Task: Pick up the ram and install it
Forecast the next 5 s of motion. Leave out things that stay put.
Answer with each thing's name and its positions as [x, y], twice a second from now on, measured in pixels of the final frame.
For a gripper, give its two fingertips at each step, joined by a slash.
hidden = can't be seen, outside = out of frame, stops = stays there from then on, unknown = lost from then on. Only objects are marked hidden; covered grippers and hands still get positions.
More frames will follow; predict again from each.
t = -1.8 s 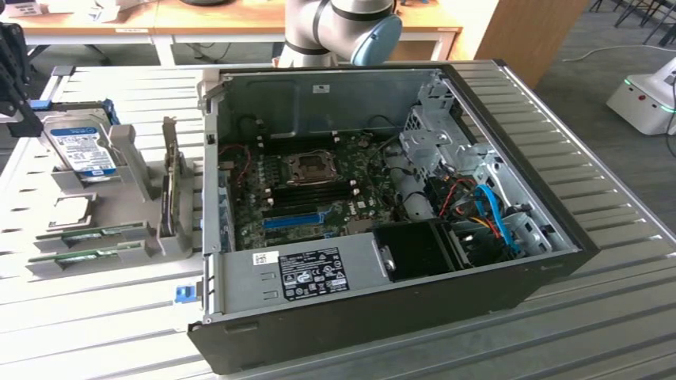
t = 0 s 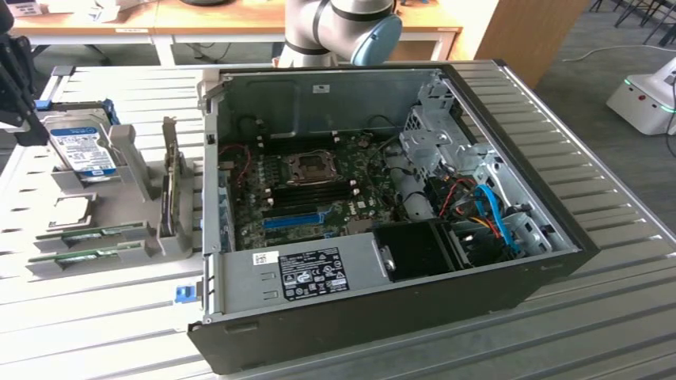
black two-finger robot gripper: [32, 144]/[38, 133] [33, 145]/[39, 134] [33, 145]/[39, 134] [32, 147]/[39, 134] [32, 150]/[40, 133] [35, 154]/[44, 137] [39, 157]/[47, 141] [43, 161]/[51, 146] [48, 167]/[55, 150] [51, 171]/[58, 154] [54, 175]/[62, 158]

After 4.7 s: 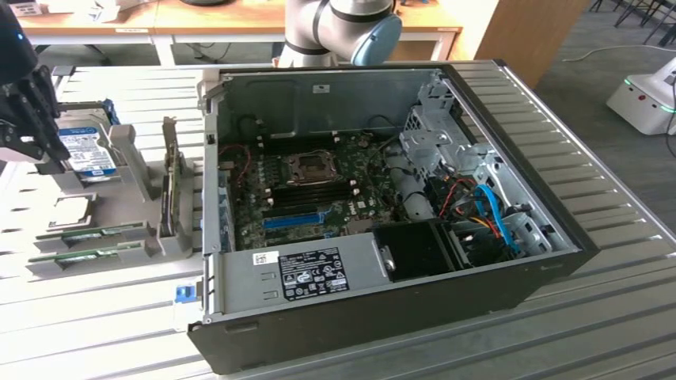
black two-finger robot gripper: [52, 172]/[59, 155] [56, 177]/[63, 160] [59, 182]/[67, 165] [63, 186]/[69, 169] [66, 190]/[72, 173] [69, 194]/[74, 177] [71, 197]/[77, 180] [75, 200]/[80, 183] [78, 205]/[83, 188] [80, 209]/[86, 193] [80, 210]/[87, 194]

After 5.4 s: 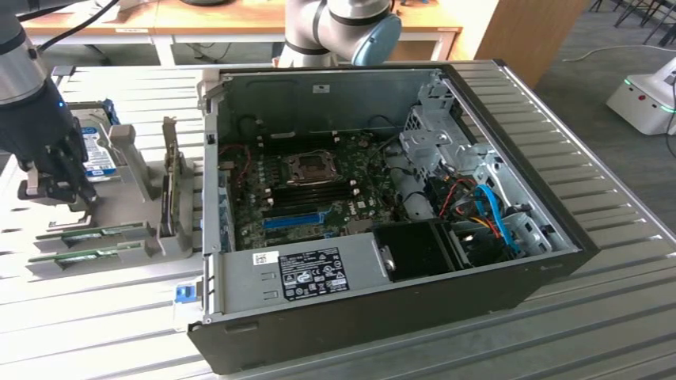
black two-finger robot gripper: [80, 210]/[87, 194] [79, 214]/[86, 198] [79, 218]/[85, 202] [78, 221]/[84, 206] [77, 225]/[83, 209] [76, 229]/[82, 213] [75, 232]/[81, 216] [76, 234]/[83, 218] [78, 236]/[84, 221] [79, 239]/[86, 223] [82, 241]/[88, 226]

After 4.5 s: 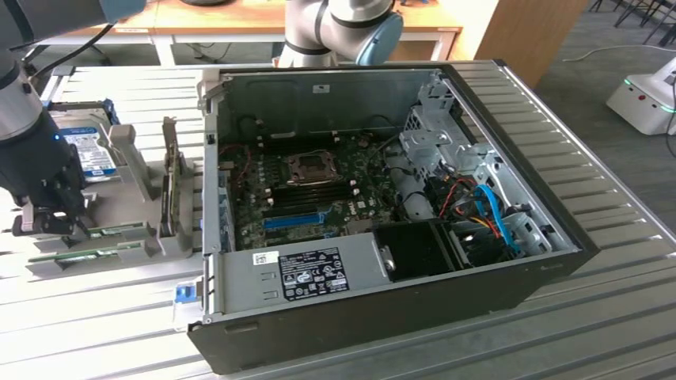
black two-finger robot gripper: [79, 239]/[86, 223] [82, 241]/[88, 226] [84, 244]/[90, 228] [85, 246]/[92, 230] [86, 247]/[92, 231] [87, 249]/[93, 232] [87, 250]/[93, 233] [87, 251]/[93, 234] [88, 252]/[94, 235] stops

